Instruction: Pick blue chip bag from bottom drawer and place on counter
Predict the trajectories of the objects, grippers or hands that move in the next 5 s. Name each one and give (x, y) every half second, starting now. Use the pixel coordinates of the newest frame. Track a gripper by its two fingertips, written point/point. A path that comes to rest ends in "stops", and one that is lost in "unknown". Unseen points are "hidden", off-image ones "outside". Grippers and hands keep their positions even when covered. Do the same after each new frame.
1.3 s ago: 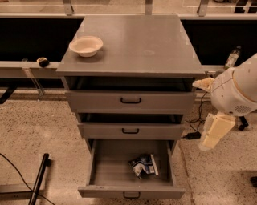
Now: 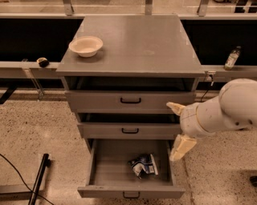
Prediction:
white robot gripper with tan fingers: (167, 104)/(171, 160) (164, 105)/(167, 159) (157, 117)/(157, 165) (153, 126)/(151, 169) (153, 124)/(151, 165) (151, 125)/(149, 163) (149, 133)/(147, 169) (148, 141)/(146, 176) (147, 145)/(145, 179) (143, 149)/(142, 181) (140, 153)/(140, 184)

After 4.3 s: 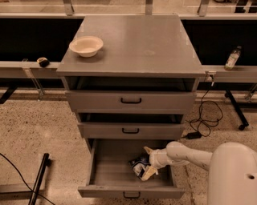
white robot gripper with tan fingers: (144, 147)/(143, 180) (141, 151)/(141, 183) (137, 155)/(138, 185) (136, 162)/(138, 185) (136, 169)/(138, 184) (136, 167)/(137, 183) (137, 159)/(137, 183) (138, 154)/(139, 185) (140, 153)/(140, 185) (141, 154)/(141, 179) (140, 160)/(140, 176)

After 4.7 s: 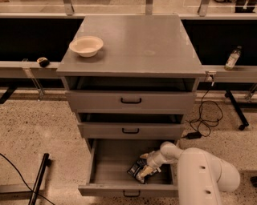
blue chip bag: (144, 169) (142, 169) (142, 168) (144, 167) (145, 166) (148, 164) (154, 157) (165, 145) (184, 123) (198, 106) (200, 102)
white robot gripper with tan fingers: (140, 157)/(141, 177) (139, 162)/(139, 176) (141, 162)/(141, 173) (143, 161)/(143, 170) (146, 159)/(146, 167) (150, 156)/(149, 165) (157, 150)/(156, 158) (169, 137)/(169, 147) (191, 114)/(189, 124) (206, 96)/(202, 107) (209, 92)/(205, 104)

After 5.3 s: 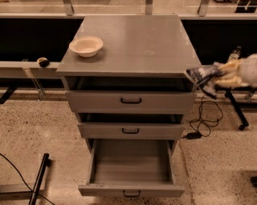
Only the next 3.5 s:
blue chip bag: (208, 78) (214, 43) (209, 22) (193, 21) (179, 22) (174, 28) (165, 38) (163, 49)
white robot gripper with tan fingers: (218, 68)/(214, 82) (222, 30)/(217, 46) (209, 10)/(202, 22) (193, 10)/(186, 20) (177, 14)/(171, 20) (171, 20)/(167, 26) (165, 32)/(160, 37) (156, 43)/(152, 48)

